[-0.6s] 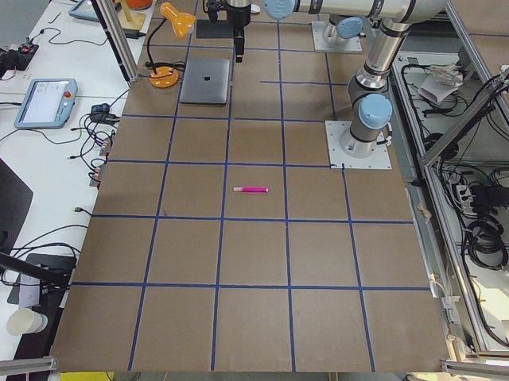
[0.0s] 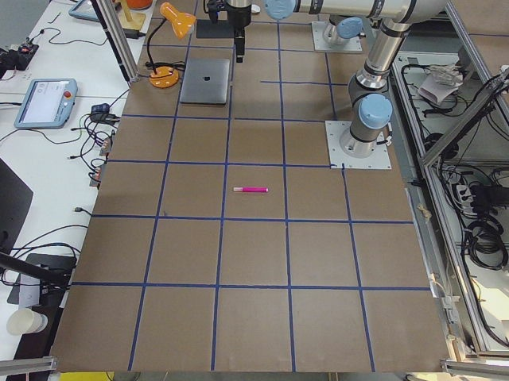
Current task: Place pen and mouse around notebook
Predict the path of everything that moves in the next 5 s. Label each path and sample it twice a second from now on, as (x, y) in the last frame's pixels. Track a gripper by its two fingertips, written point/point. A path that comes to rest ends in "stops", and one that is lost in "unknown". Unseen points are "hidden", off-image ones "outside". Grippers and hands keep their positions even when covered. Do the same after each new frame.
pink pen: (251, 190) (251, 190) (251, 190) (251, 190) (251, 190) (251, 190) (250, 181) (250, 172) (251, 154) (252, 132) (254, 111)
white computer mouse: (251, 9) (251, 9) (251, 9) (251, 9) (251, 9) (251, 9) (236, 11) (222, 14) (217, 19) (216, 24) (216, 28)
right gripper: (239, 63)/(239, 58) (242, 96)/(242, 91) (244, 130)/(244, 124) (245, 157)/(245, 150) (245, 175)/(245, 169) (246, 194)/(246, 188) (246, 186)/(246, 180) (247, 175)/(246, 171) (249, 156)/(248, 153) (252, 134)/(250, 131) (255, 113)/(252, 111)
left gripper: outside outside outside outside outside (250, 12)/(250, 6) (236, 15)/(236, 9) (221, 18)/(221, 13) (216, 20)/(215, 14) (213, 21)/(213, 15) (212, 21)/(211, 16)

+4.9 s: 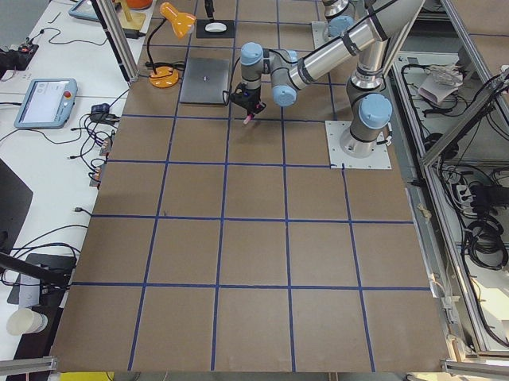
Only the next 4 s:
pink pen: (254, 113) (255, 99) (256, 85) (258, 79) stops
right gripper: (254, 115)/(251, 113) (256, 101)/(253, 100) (258, 87)/(254, 86) (260, 80)/(254, 79) (261, 79)/(254, 76) (258, 71)/(256, 66) (255, 65)/(256, 59) (253, 64)/(253, 58) (251, 63)/(251, 57)

